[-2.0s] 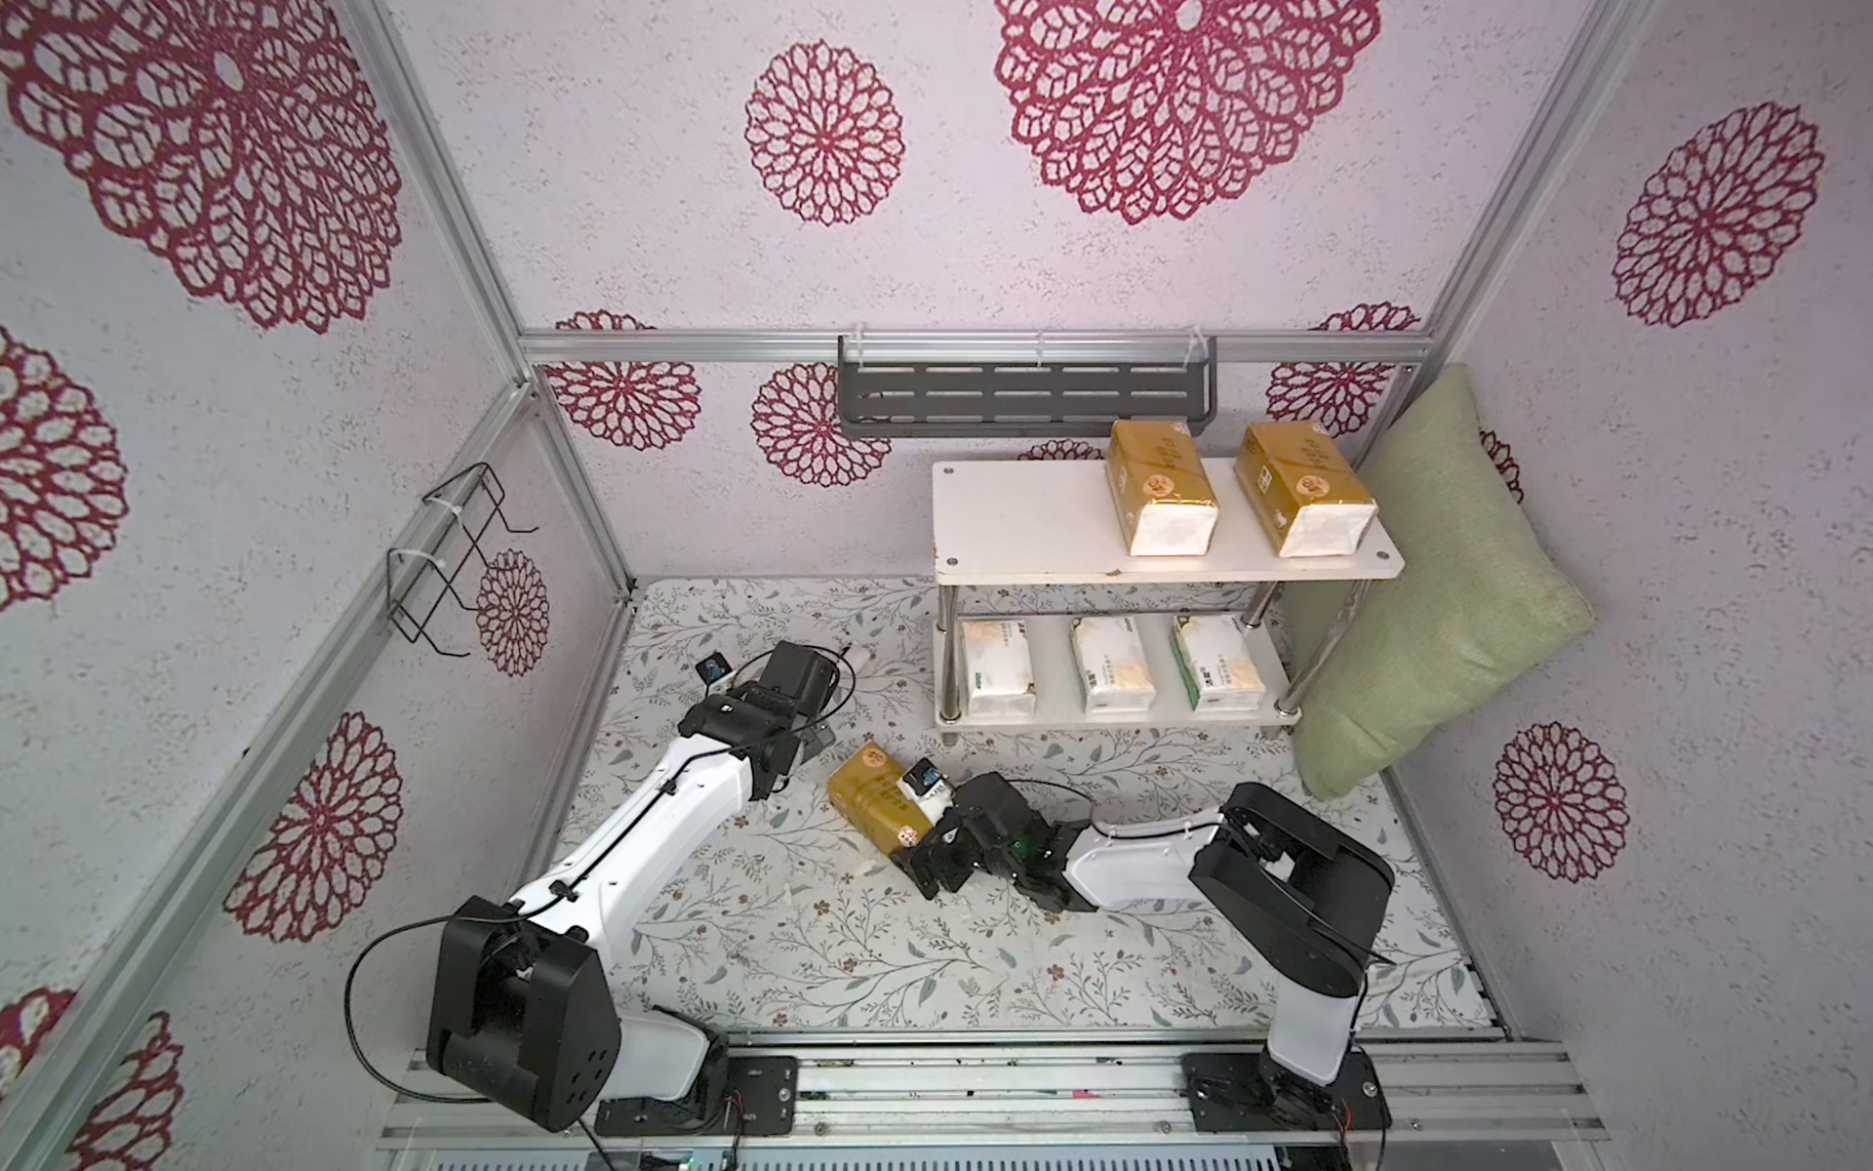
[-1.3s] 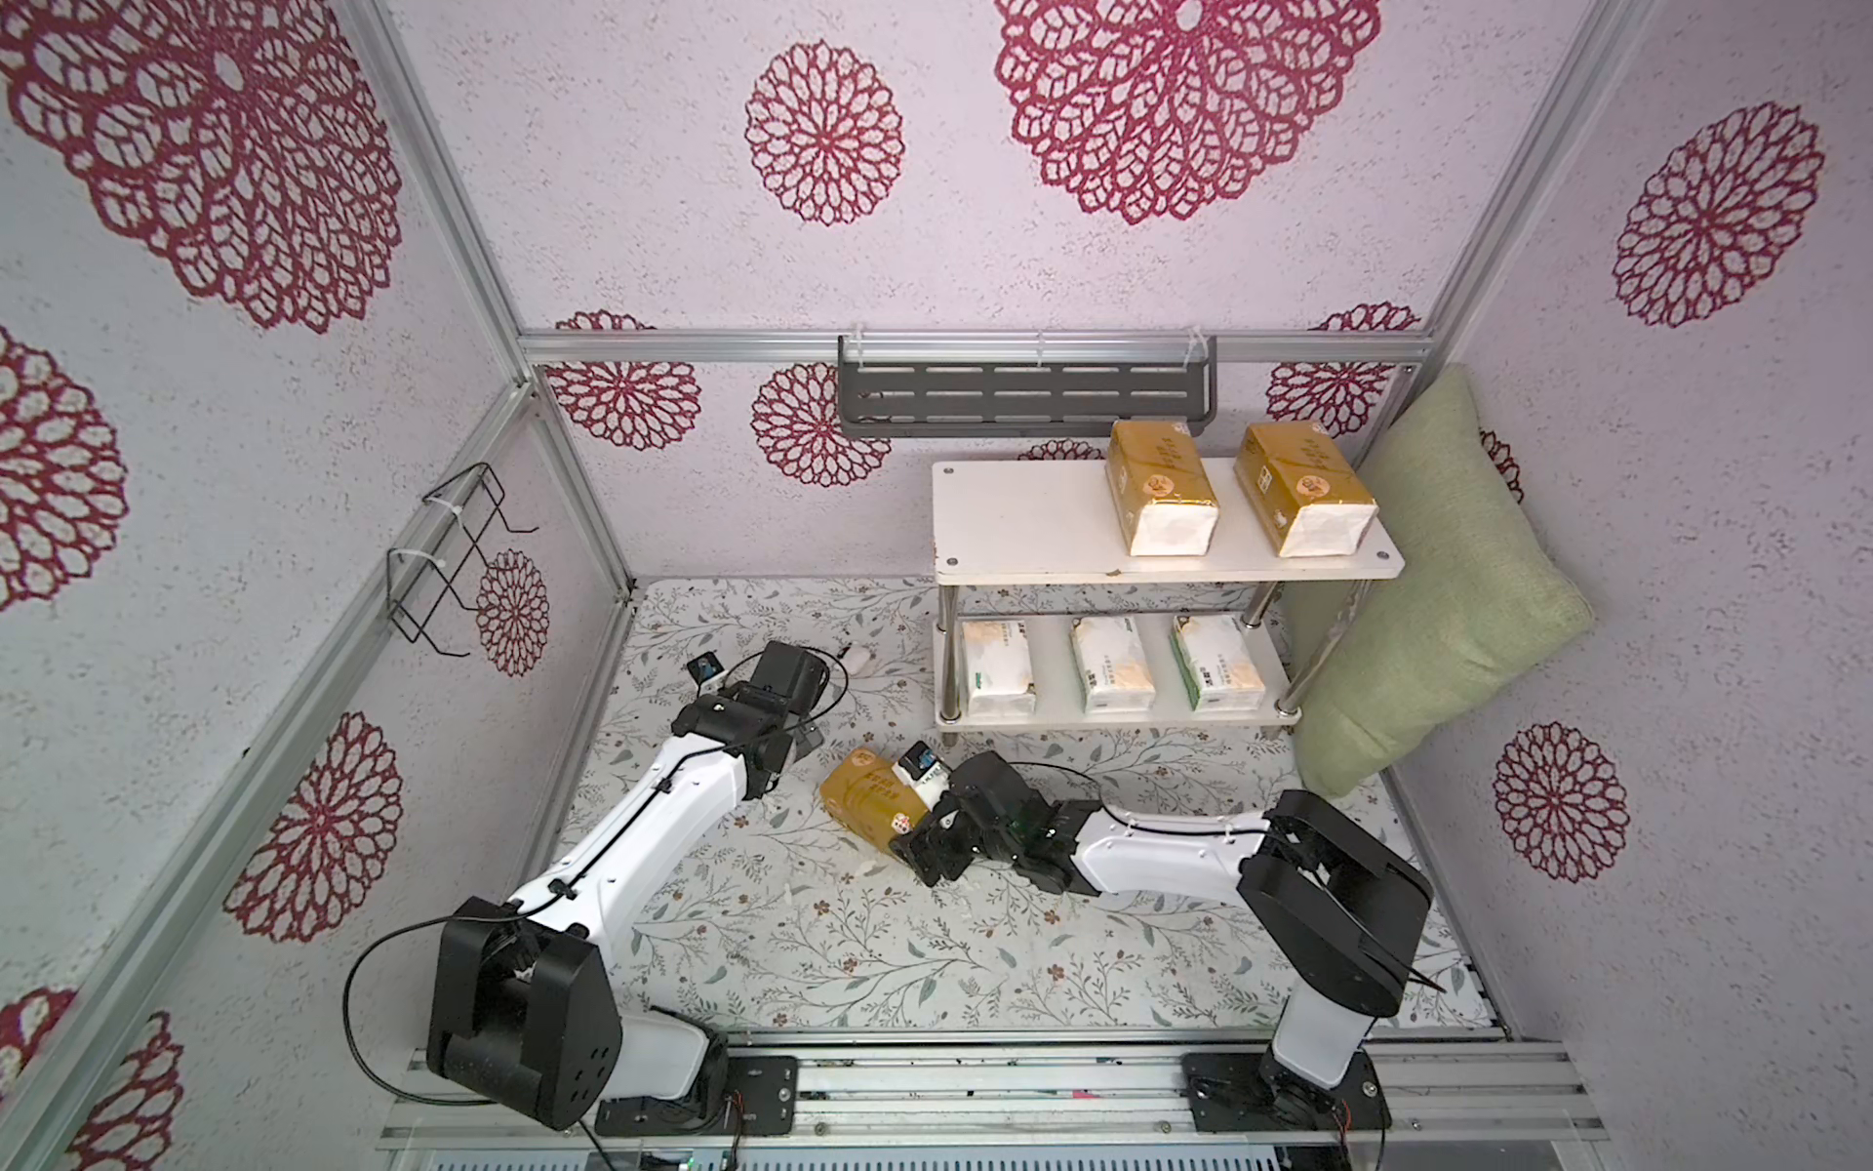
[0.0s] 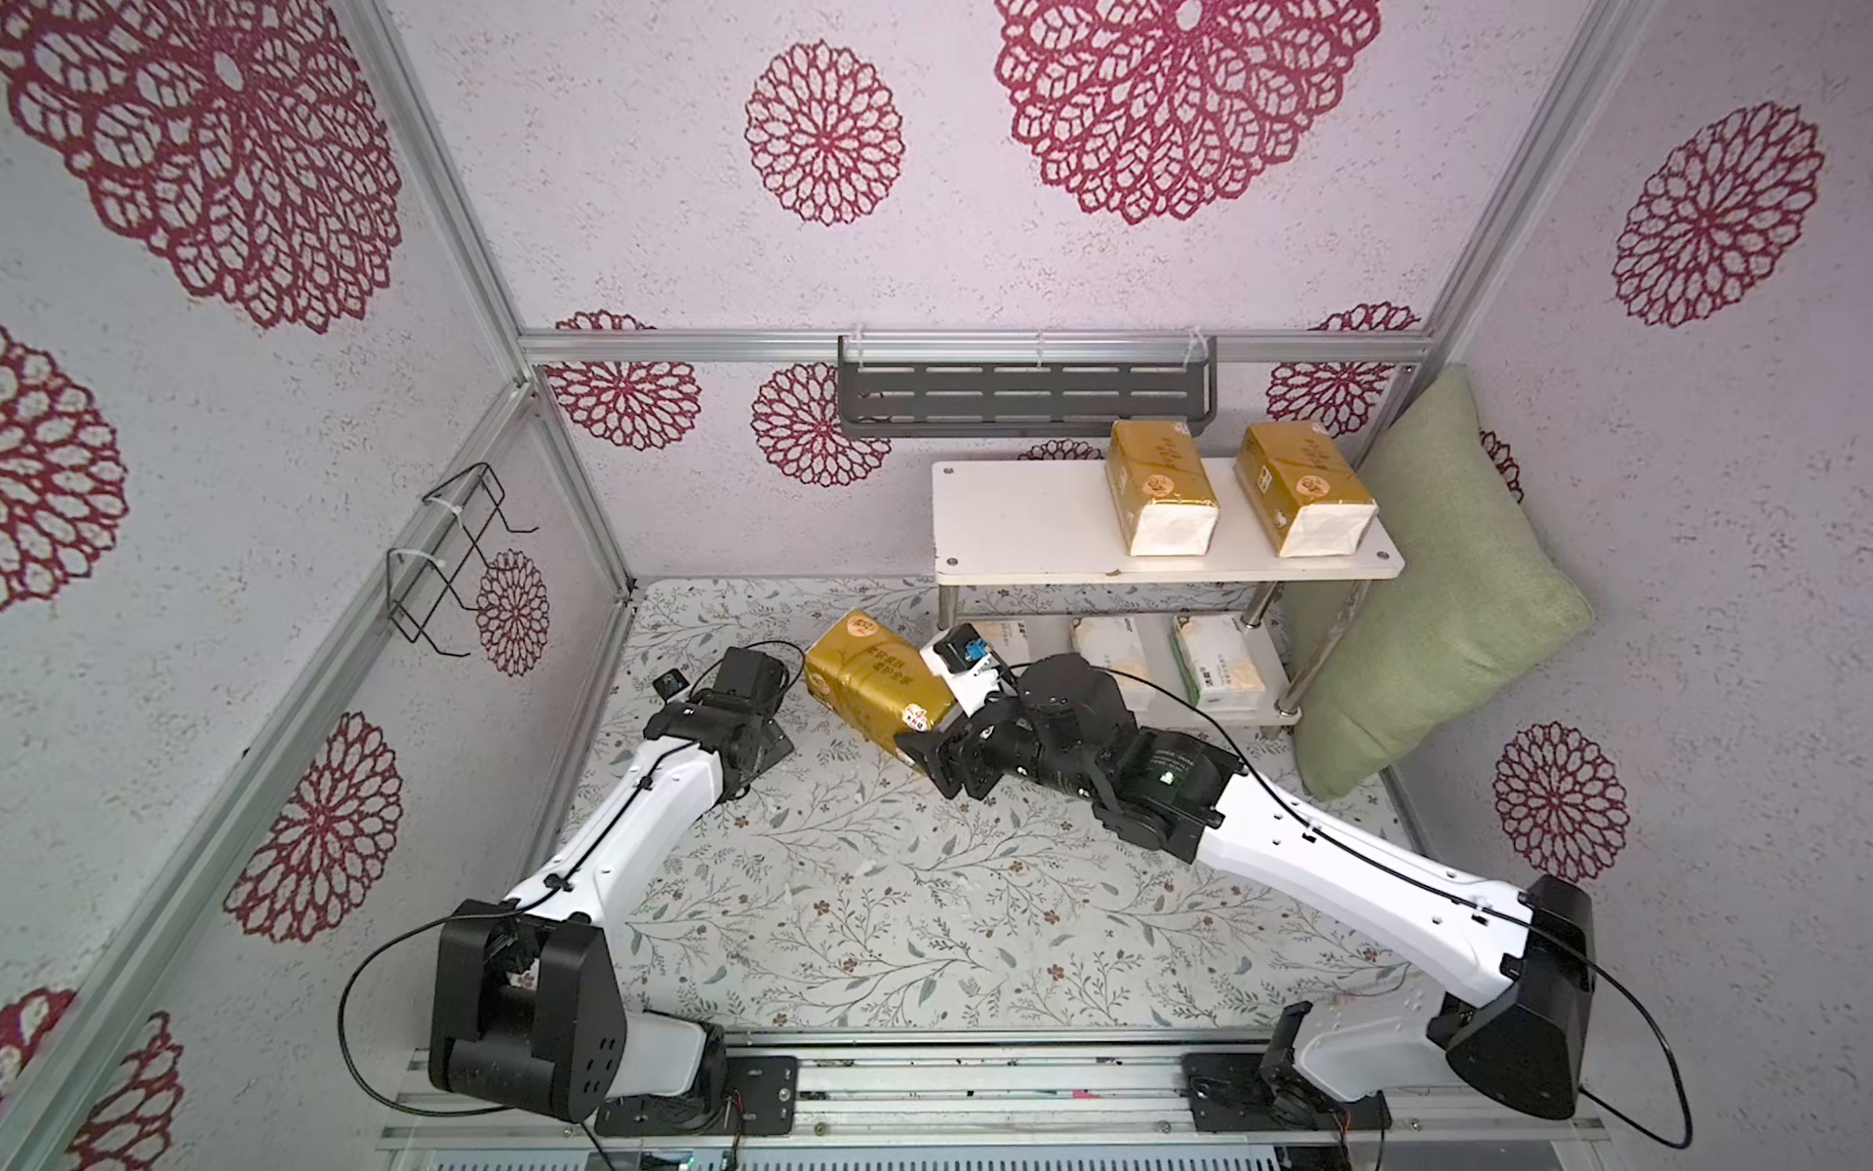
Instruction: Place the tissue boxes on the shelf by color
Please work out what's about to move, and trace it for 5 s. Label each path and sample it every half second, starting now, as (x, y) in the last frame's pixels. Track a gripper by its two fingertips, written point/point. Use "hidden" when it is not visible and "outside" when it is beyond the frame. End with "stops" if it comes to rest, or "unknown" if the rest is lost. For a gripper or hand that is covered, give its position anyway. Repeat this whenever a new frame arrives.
gold tissue pack: (878, 685) (932, 533) (977, 482) (996, 477) stops
robot's right gripper: (899, 737)/(945, 691) (935, 590)/(995, 553) (979, 529)/(1047, 509) (982, 524)/(1050, 510) (987, 510)/(1059, 507) (977, 508)/(1058, 510) (973, 510)/(1054, 509) (978, 512)/(1061, 510) stops

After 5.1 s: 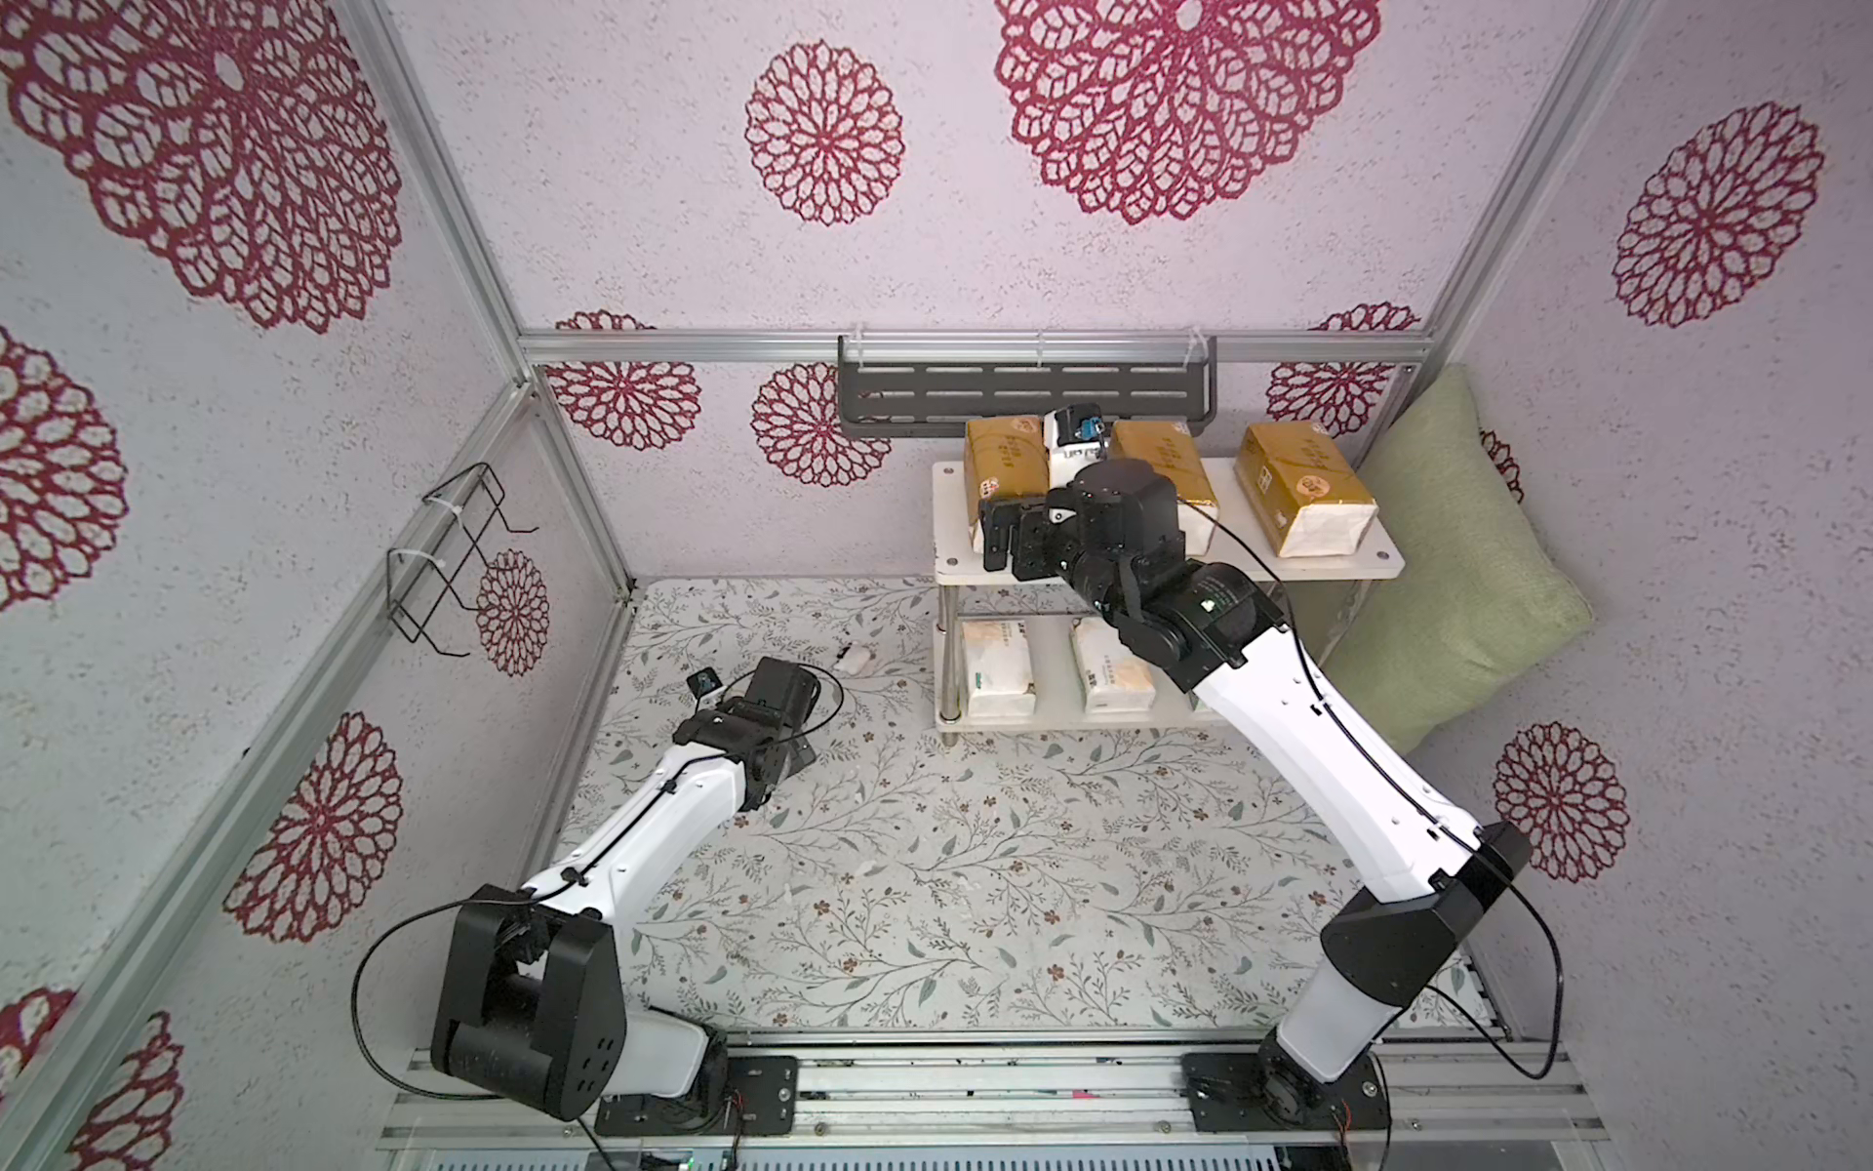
robot's left gripper: (711, 789)/(779, 750) (708, 786)/(777, 747) (704, 770)/(774, 732) (703, 763)/(773, 726) (690, 734)/(763, 700) (659, 718)/(732, 691) (629, 717)/(704, 690) (633, 711)/(710, 688) (640, 737)/(712, 718) (649, 723)/(721, 706) (649, 724)/(721, 707)
robot's right gripper: (985, 504)/(1072, 495) (1001, 490)/(1091, 478) (1046, 564)/(1136, 538) (1045, 645)/(1127, 616) (1064, 721)/(1136, 698) (1119, 744)/(1191, 730) (1181, 746)/(1256, 747) (1187, 748)/(1262, 749) (1195, 735)/(1272, 739) stops

